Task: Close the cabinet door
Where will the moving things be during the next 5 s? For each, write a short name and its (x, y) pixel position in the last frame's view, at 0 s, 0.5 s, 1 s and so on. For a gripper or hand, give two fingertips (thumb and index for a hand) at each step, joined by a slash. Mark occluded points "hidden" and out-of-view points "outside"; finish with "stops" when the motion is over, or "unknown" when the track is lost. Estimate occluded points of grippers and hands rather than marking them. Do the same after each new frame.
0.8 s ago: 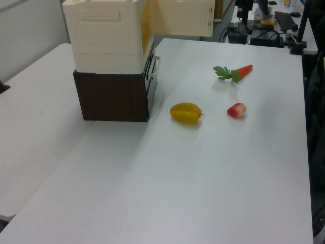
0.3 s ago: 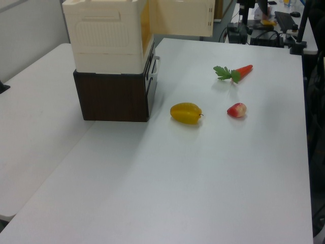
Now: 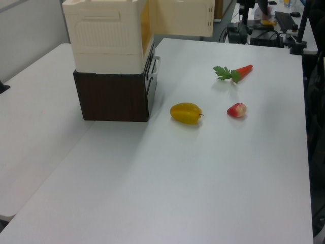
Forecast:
cream cabinet door: (182, 15) (182, 15) (182, 15) (182, 15) (182, 15) (182, 15) (180, 17) (172, 21) (168, 22) (161, 24) (151, 25)
human hand: outside outside outside outside outside outside outside outside (322, 20)/(320, 23) (318, 17)/(316, 20) (317, 15)/(315, 18)
gripper: (251, 9)/(242, 16) (251, 10)/(243, 16) (244, 12)/(243, 13) (235, 7)/(235, 7) (229, 7)/(229, 7) (216, 15)/(217, 15) (206, 21)/(206, 21) (196, 31)/(196, 31) (186, 40)/(186, 40) (171, 38)/(171, 38) (152, 42)/(152, 42)

